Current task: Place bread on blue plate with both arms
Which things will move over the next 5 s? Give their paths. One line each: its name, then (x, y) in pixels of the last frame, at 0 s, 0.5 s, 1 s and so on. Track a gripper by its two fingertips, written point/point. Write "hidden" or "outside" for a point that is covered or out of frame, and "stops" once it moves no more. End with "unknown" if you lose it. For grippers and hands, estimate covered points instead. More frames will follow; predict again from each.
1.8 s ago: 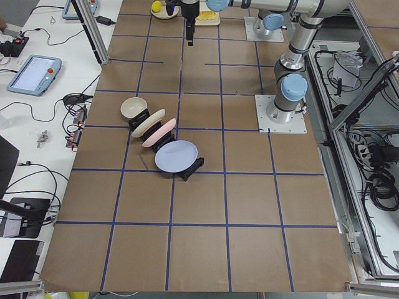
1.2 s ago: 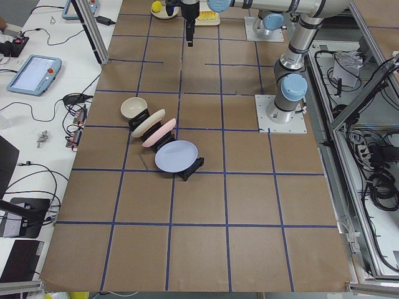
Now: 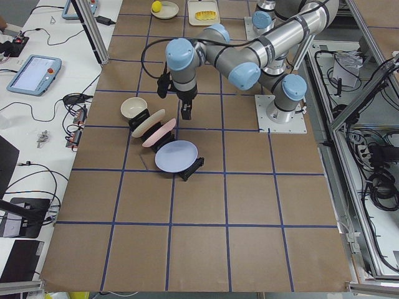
blue plate: (176, 156) (176, 156) (176, 156) (177, 155) (178, 153) (179, 151) hidden hidden hidden (209, 87) (203, 69)
robot's left gripper: (189, 119)/(192, 100) (189, 152)/(193, 132) (172, 176)/(176, 156) (166, 172)/(171, 153) (169, 171)/(172, 157) (171, 165)/(172, 163) (175, 160)/(175, 159) (182, 148)/(183, 147) (197, 126)/(197, 125) (198, 95)/(198, 94) (193, 77)/(194, 76)
robot's right gripper: (200, 2)/outside (204, 15)/(204, 8) (206, 16)/(205, 10) (207, 18)/(205, 12) (206, 20)/(205, 14) (206, 18)/(205, 16) (204, 10)/(204, 9) outside outside outside outside

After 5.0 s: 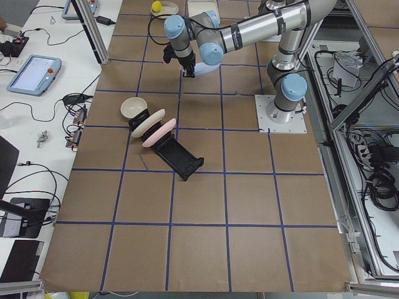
blue plate: (203, 69) hidden hidden (183, 60) stops
yellow bread: hidden hidden hidden hidden (185, 2) (183, 15) (180, 29) (177, 44) (180, 52) (181, 56) (181, 59)
robot's left gripper: (194, 78)/(194, 77) (190, 68)/(191, 67) (183, 66)/(183, 65) (177, 65)/(177, 63) (172, 67)/(174, 56) (180, 61)/(183, 49) (191, 54)/(194, 42) (191, 51)/(194, 39) (187, 49)/(191, 37) stops
robot's right gripper: outside outside outside outside (186, 5)/(186, 4) (184, 11)/(184, 10) (177, 34)/(177, 32) (177, 49)/(177, 47) (181, 56)/(181, 55) (181, 59)/(181, 55) (181, 61)/(181, 51)

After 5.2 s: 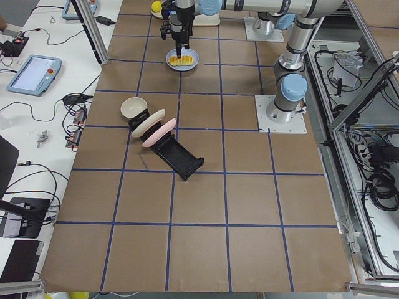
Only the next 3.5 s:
robot's right gripper: (179, 58)/(179, 47) (171, 36)/(171, 25) outside outside outside outside stops

